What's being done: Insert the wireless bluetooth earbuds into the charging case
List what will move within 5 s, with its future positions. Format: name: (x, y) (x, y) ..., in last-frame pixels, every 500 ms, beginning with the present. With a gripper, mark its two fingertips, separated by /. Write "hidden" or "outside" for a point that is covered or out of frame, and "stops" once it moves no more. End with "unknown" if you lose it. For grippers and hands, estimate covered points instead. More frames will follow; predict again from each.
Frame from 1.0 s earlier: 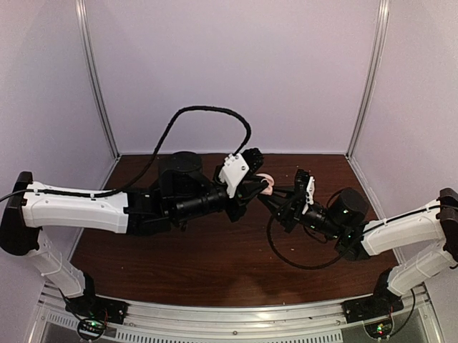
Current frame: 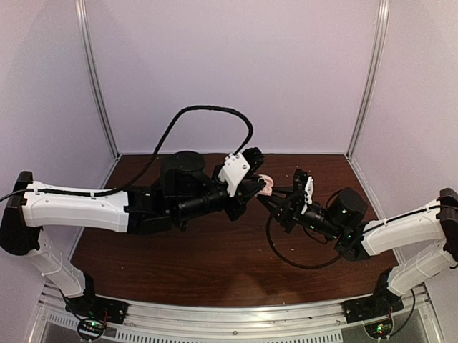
pink charging case: (264, 185) (264, 186) (266, 184) (266, 185) (266, 187) (268, 182) (266, 184) (261, 196) (255, 201) (252, 205) (251, 209)
pink earbud: (265, 183) (263, 185) (263, 184) (263, 186) hidden (270, 184) (268, 187) (265, 198) (259, 202) (256, 206) hidden
robot's left gripper: (260, 179)/(264, 184) (260, 183)/(263, 187) (260, 182)/(262, 186) (260, 185)/(263, 188) (263, 187)/(266, 191) (257, 191)/(265, 201) (235, 182)/(249, 201) (225, 185)/(237, 219) (235, 192)/(240, 231) (245, 209)/(245, 252) (249, 199)/(253, 243)
robot's right gripper: (259, 196)/(261, 190) (259, 196)/(262, 191) (262, 192)/(266, 187) (262, 194)/(266, 189) (262, 197)/(266, 192) (264, 191)/(268, 186) (263, 193)/(266, 187) (260, 206)/(261, 200) (254, 210)/(254, 204) (253, 215)/(252, 209) (251, 219)/(250, 213)

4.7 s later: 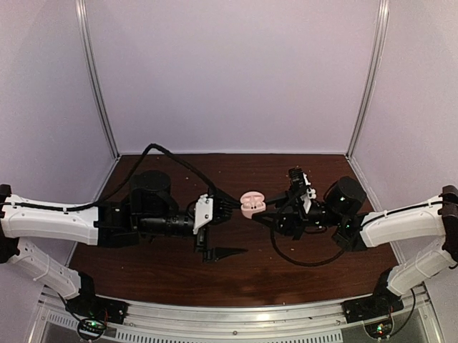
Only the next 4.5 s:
pink charging case: (253, 204) (251, 213) (252, 207) (258, 200) (264, 194) (271, 191) (269, 206) (271, 211) stops
robot's left gripper: (246, 207)/(247, 251) (250, 200)/(251, 244) (245, 198)/(248, 241) (249, 201)/(250, 239) (252, 201)/(252, 238) (211, 166)/(233, 196) (204, 170)/(229, 190) (196, 170)/(222, 186) (189, 169)/(216, 181) (157, 164)/(182, 165)
robot's right gripper: (253, 215)/(252, 209) (250, 220)/(249, 214) (252, 214)/(251, 209) (252, 218)/(250, 213) (252, 216)/(251, 212) (270, 195)/(272, 194) (267, 210)/(270, 210) (270, 214)/(274, 214) (273, 208)/(286, 207) (286, 174)/(307, 174)

